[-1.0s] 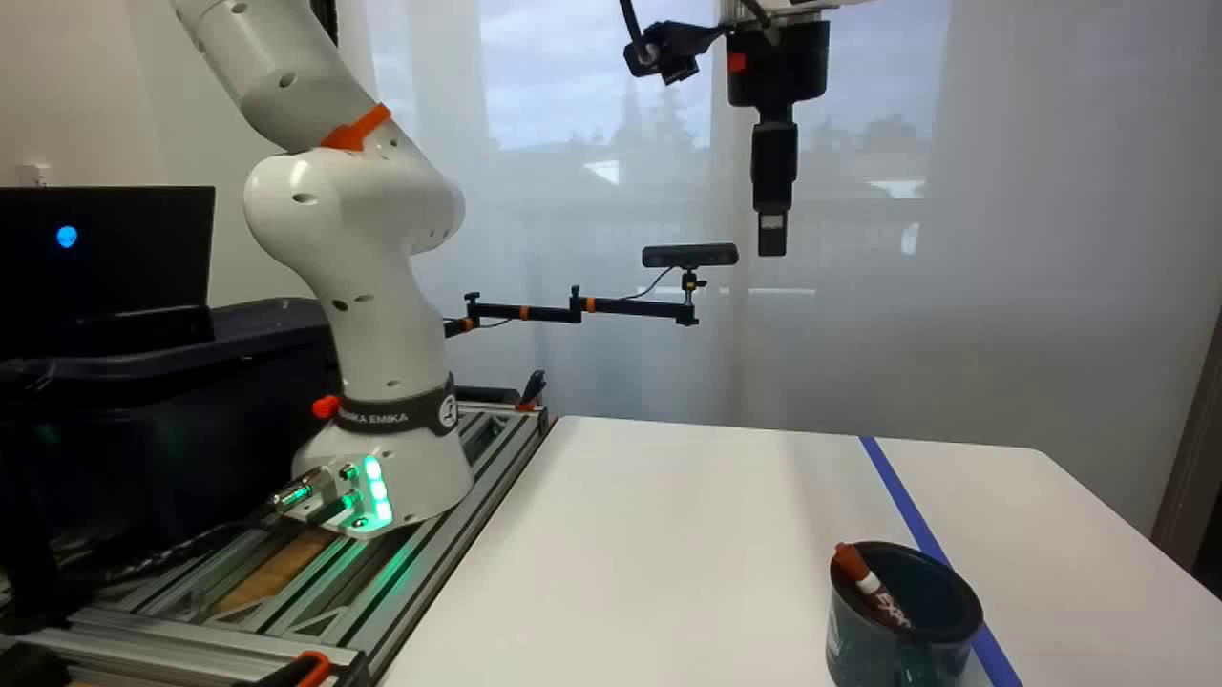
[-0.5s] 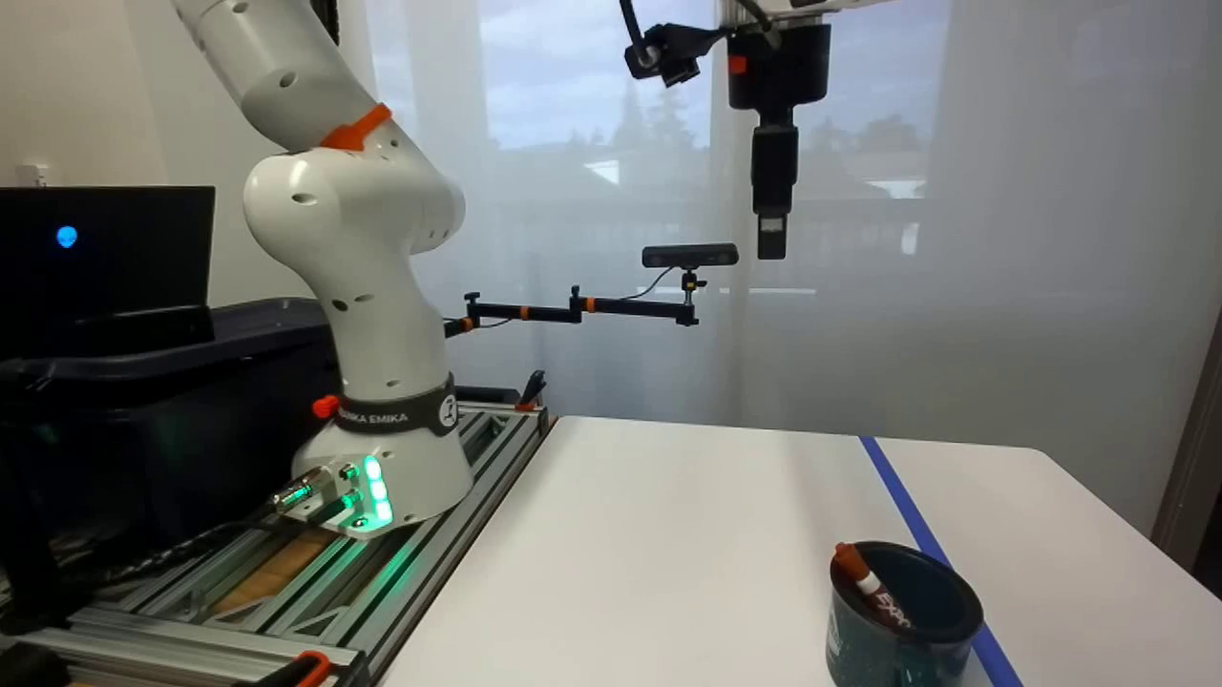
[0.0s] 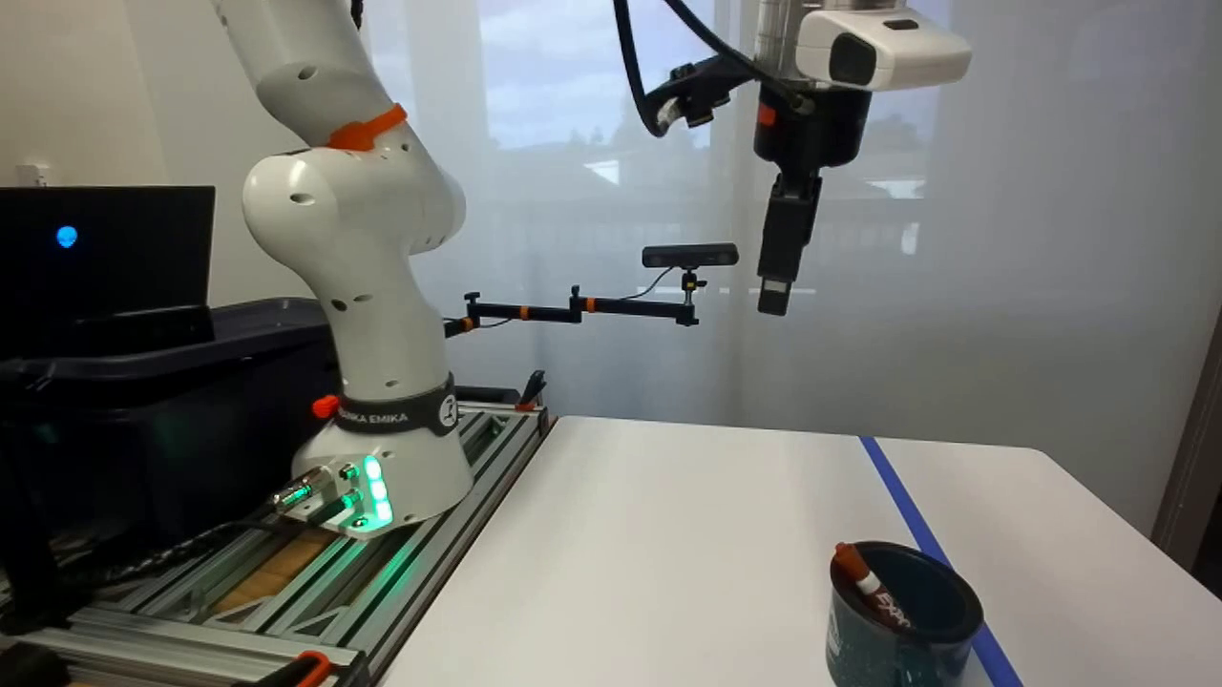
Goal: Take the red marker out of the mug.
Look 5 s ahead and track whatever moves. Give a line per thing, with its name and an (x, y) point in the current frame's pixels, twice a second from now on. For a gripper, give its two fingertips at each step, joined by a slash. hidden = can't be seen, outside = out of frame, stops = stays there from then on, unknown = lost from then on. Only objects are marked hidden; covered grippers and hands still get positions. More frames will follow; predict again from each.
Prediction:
red marker: (884, 597) (884, 597) (884, 597) (884, 597) (884, 597) (884, 597) (884, 597) (884, 597) (884, 597) (887, 590) (898, 573)
gripper: (771, 312)/(782, 267) (798, 383)/(819, 326) (834, 436)/(853, 375) (833, 445)/(853, 383) (855, 482)/(876, 415) (869, 534)/(880, 494) (879, 582)/(886, 541) (878, 583)/(882, 558) (878, 600)/(882, 572) (860, 611)/(866, 584) (861, 579)/(864, 565)

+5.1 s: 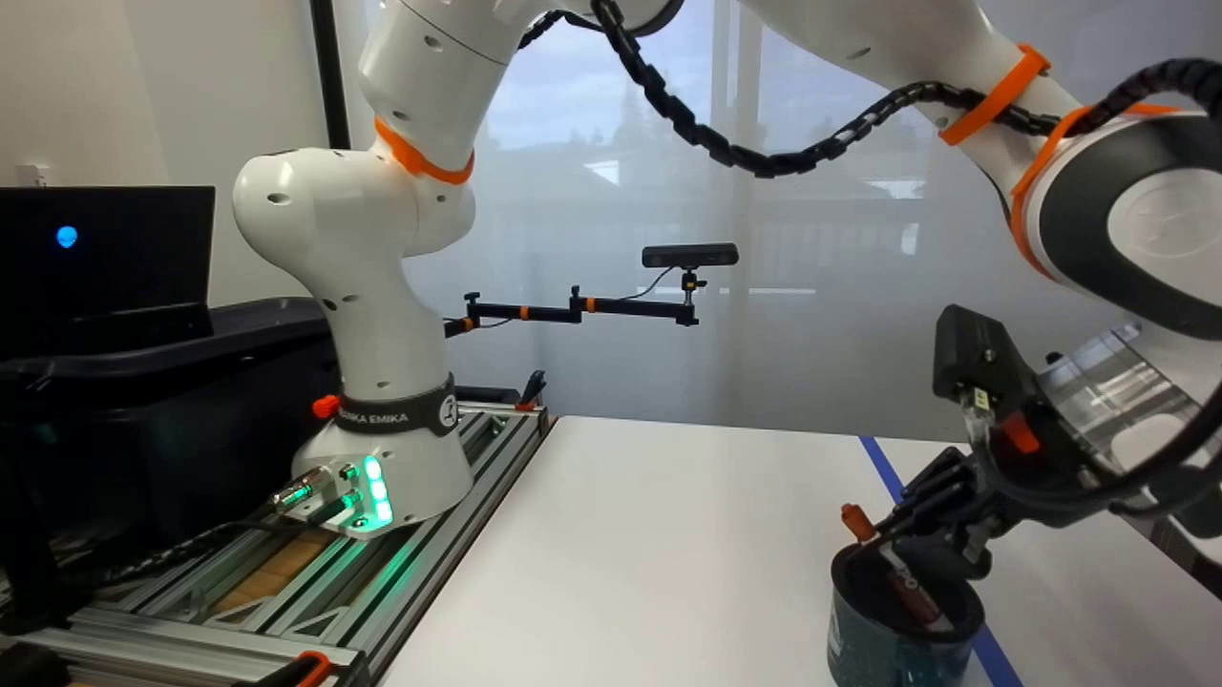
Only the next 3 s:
red marker: (899, 571) (899, 492) (894, 483) (882, 525) (873, 561) stops
gripper: (862, 568)/(865, 554) (867, 489)/(867, 476) (871, 489)/(868, 478) (875, 542)/(871, 530) (881, 560)/(869, 522) (929, 523)/(899, 464) (998, 488)/(954, 433)

